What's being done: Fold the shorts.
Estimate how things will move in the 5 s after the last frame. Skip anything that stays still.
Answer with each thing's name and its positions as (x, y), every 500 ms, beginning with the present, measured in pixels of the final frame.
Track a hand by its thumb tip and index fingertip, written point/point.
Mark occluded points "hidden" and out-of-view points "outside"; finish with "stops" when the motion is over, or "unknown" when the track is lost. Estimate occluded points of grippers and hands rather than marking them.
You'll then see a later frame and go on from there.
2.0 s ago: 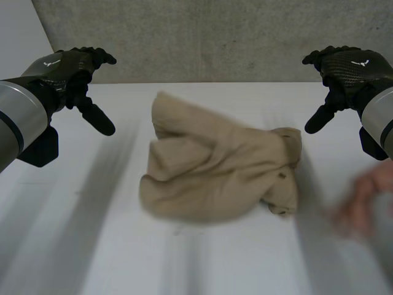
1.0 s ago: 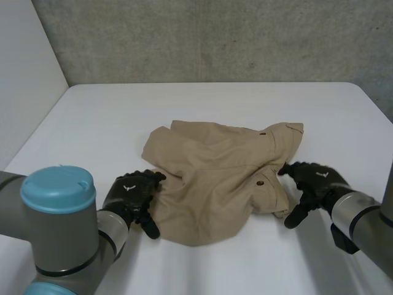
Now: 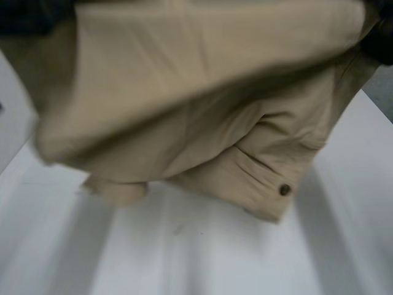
tan shorts: (203, 92) (212, 154) (215, 178) (213, 179) (210, 179) (211, 179) (212, 179) (213, 176) (216, 199) (223, 142) (228, 58)
left robot hand: outside (143, 119)/(142, 68) (139, 145)/(140, 94) (131, 190)/(135, 137) (124, 234)/(131, 181) (130, 257)/(144, 206) (134, 248)/(145, 216) (129, 234)/(138, 210) (112, 236)/(122, 209) (109, 237)/(119, 210) outside
right robot hand: (367, 48)/(368, 15) (320, 87)/(317, 41) (300, 129)/(292, 82) (300, 171)/(286, 132) (299, 214)/(279, 183) (297, 211)/(283, 194) (294, 211)/(281, 195) (298, 209)/(286, 193) (314, 225)/(293, 204) (317, 224)/(293, 202) outside

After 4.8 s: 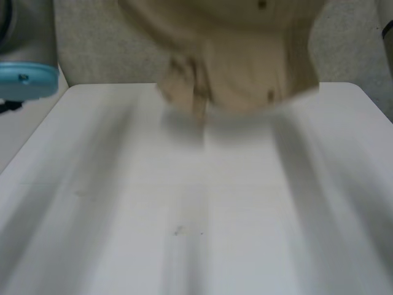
tan shorts: (230, 34) (226, 94) (221, 155) (216, 215) (219, 198) (221, 181) (222, 170) (220, 168) (220, 168) (232, 172) (251, 180)
left robot hand: outside outside outside (98, 261)/(113, 235) (124, 215)/(138, 181) (150, 169)/(164, 127) (162, 139)/(175, 91) (153, 131)/(165, 81) (149, 169)/(155, 113) (145, 190)/(151, 131) (140, 189)/(146, 129)
right robot hand: outside outside outside (325, 253)/(292, 225) (311, 213)/(285, 178) (296, 172)/(279, 131) (291, 143)/(280, 96) (301, 130)/(292, 80) (301, 186)/(292, 143) (322, 181)/(318, 160) (289, 161)/(272, 140)

